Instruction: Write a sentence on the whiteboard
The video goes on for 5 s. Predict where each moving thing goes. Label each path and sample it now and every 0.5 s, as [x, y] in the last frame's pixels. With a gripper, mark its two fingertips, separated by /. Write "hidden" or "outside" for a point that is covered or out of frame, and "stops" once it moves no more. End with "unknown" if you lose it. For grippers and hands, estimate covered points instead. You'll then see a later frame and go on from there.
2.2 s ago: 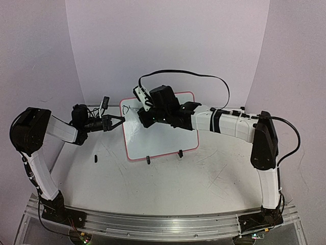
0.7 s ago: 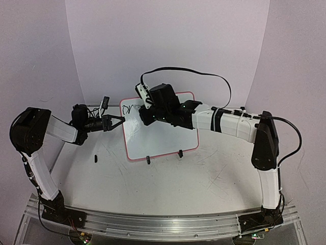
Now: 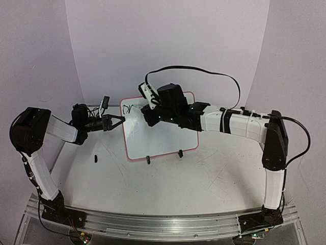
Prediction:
whiteboard marker: [141, 109] [140, 110] [140, 111] [141, 111] [145, 110] [146, 109] [144, 107] [141, 110] [141, 116] [145, 115] [146, 110]
right gripper: [141, 111]/[143, 109] [141, 112]/[142, 110] [141, 112]/[142, 110] [141, 112]/[143, 110] [146, 112]/[147, 110] [146, 111]/[147, 109] [144, 109]/[145, 107] [141, 112]/[143, 110] [142, 118]/[143, 116] [146, 117]/[147, 115] [147, 113]/[149, 111]

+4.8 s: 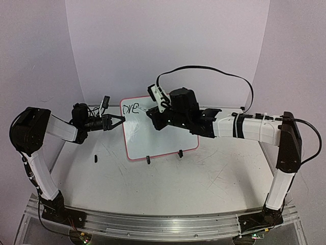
whiteboard marker: [146, 111] [148, 109] [150, 107] [153, 108] [153, 108] [151, 109] [149, 110] [149, 113] [152, 114] [154, 109] [156, 106]
right gripper: [146, 113]/[148, 111] [149, 111]/[150, 109] [151, 110]/[153, 108] [154, 110]/[155, 108] [153, 110]/[155, 108] [151, 111]/[153, 109] [150, 112]/[152, 110] [150, 115]/[152, 113] [152, 116]/[154, 114] [155, 112]/[156, 110] [157, 108]/[158, 106]

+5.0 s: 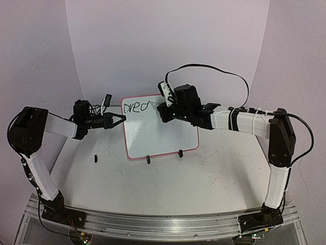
whiteboard marker: [156, 105] [155, 111] [157, 109] [159, 108] [159, 109] [159, 111] [161, 107] [162, 108] [164, 108] [166, 107] [168, 107]
right gripper: [157, 108]/[158, 106] [156, 113]/[157, 111] [158, 111]/[159, 109] [160, 110]/[161, 108] [160, 112]/[161, 109] [159, 113]/[161, 111] [161, 110]/[162, 107] [162, 110]/[164, 108] [164, 110]/[166, 108] [166, 109]/[167, 107] [168, 109]/[170, 107]

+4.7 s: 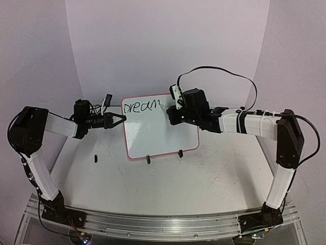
whiteboard marker: [166, 109] [170, 105] [172, 104] [168, 107] [173, 111] [168, 116] [169, 108] [175, 107] [165, 114] [144, 121] [137, 122]
right gripper: [166, 111]/[168, 109] [170, 107]/[172, 105] [172, 106]/[173, 104] [168, 109]/[169, 107] [173, 113]/[174, 111] [169, 117]/[170, 115] [169, 110]/[171, 108] [175, 109]/[177, 107] [165, 115]/[167, 113] [145, 123]/[146, 121] [138, 124]/[140, 122]

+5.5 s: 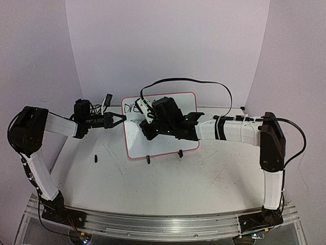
whiteboard marker: [139, 124] [139, 124] [138, 132] [142, 123] [142, 120] [141, 122] [142, 124] [142, 125] [142, 128] [143, 133] [143, 132]
right gripper: [140, 125]/[141, 123] [139, 126]/[141, 123] [139, 133]/[141, 131] [142, 125]/[144, 123] [143, 122]/[145, 120] [142, 123]/[144, 121] [143, 126]/[144, 124] [143, 127]/[145, 125] [143, 129]/[145, 127] [144, 135]/[145, 132] [144, 134]/[146, 132]

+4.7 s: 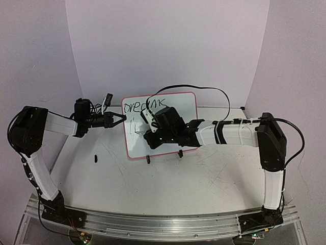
whiteboard marker: [143, 135] [144, 131] [145, 129] [147, 127] [148, 125] [147, 124] [145, 124] [145, 129] [146, 133] [147, 130] [148, 126]
right gripper: [144, 136]/[145, 134] [145, 132]/[146, 130] [146, 131]/[148, 129] [148, 129]/[149, 127] [149, 127]/[151, 125] [148, 126]/[150, 124] [146, 126]/[148, 124] [146, 131]/[147, 129] [146, 135]/[148, 133] [147, 132]/[149, 130] [149, 128]/[150, 126]

